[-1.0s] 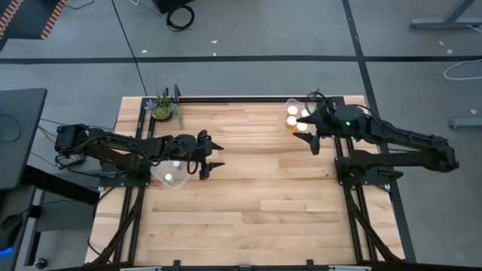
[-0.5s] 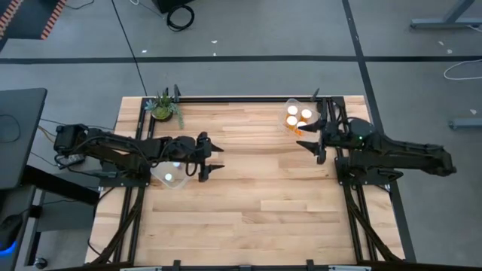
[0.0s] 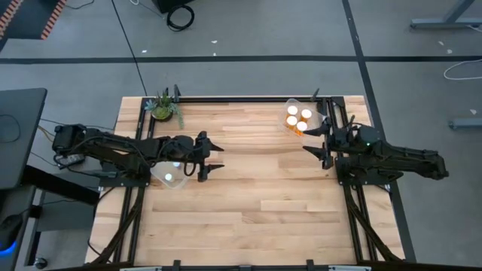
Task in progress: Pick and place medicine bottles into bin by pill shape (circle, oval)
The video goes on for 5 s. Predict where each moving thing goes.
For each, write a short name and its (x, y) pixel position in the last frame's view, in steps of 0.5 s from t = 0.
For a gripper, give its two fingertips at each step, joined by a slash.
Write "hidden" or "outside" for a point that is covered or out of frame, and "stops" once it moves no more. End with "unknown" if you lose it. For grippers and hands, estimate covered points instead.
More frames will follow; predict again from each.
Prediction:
robot's left gripper: (224, 151)/(224, 165) (225, 148)/(226, 163) (225, 148)/(226, 163) (225, 148)/(226, 163) (215, 159)/(213, 175) (193, 170)/(186, 186) (186, 173)/(179, 188) stops
robot's right gripper: (302, 147)/(302, 133) (300, 150)/(300, 137) (300, 152)/(299, 140) stops

